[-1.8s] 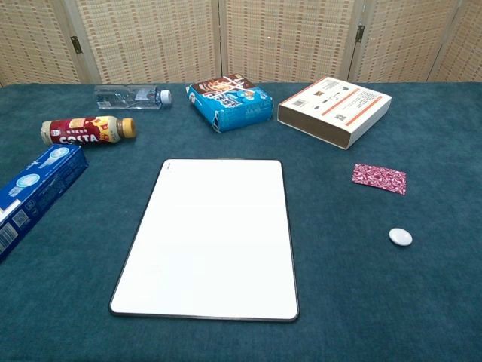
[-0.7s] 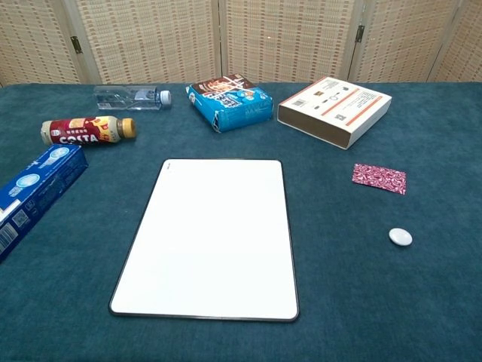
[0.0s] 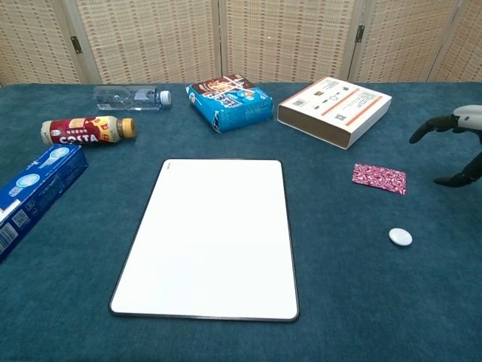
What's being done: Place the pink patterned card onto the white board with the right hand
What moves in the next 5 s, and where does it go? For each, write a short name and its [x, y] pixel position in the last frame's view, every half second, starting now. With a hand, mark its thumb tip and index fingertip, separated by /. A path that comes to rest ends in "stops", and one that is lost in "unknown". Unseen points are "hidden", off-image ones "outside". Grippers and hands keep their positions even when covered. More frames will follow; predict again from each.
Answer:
pink patterned card: [379, 179] [379, 179] [379, 178] [376, 181] [374, 183] [374, 183] [373, 183] [347, 170] [272, 167] [242, 191] [236, 196]
right robot hand: [435, 180]/[411, 141] [398, 188]/[378, 154] [382, 193]/[364, 162] [381, 195]/[361, 165] [386, 195]/[366, 165] [383, 196]/[366, 170] [381, 195]/[366, 170] [353, 184]/[338, 159] [282, 182]/[264, 156] [260, 187]/[232, 133] [337, 199]/[305, 159]

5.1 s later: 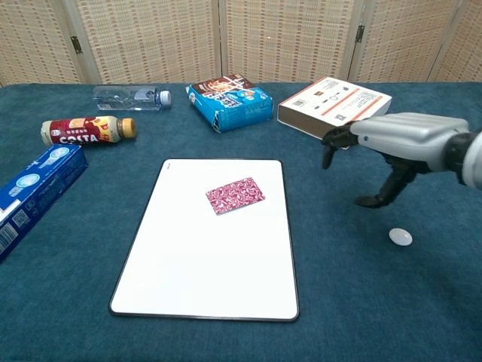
round white magnet: [401, 237] [401, 237] [401, 237] [401, 237] [401, 237] [387, 225] [324, 187] [261, 177] [243, 183] [241, 191] [240, 196]
right robot hand: [357, 201]/[325, 167] [428, 241]/[399, 211] [416, 252]/[389, 223] [408, 249]/[389, 229] [404, 247]/[386, 228] [390, 234]/[374, 221] [328, 196]/[313, 183] [264, 184]/[251, 173] [245, 190]/[233, 180] [296, 169]/[273, 142] [335, 152]/[305, 112]

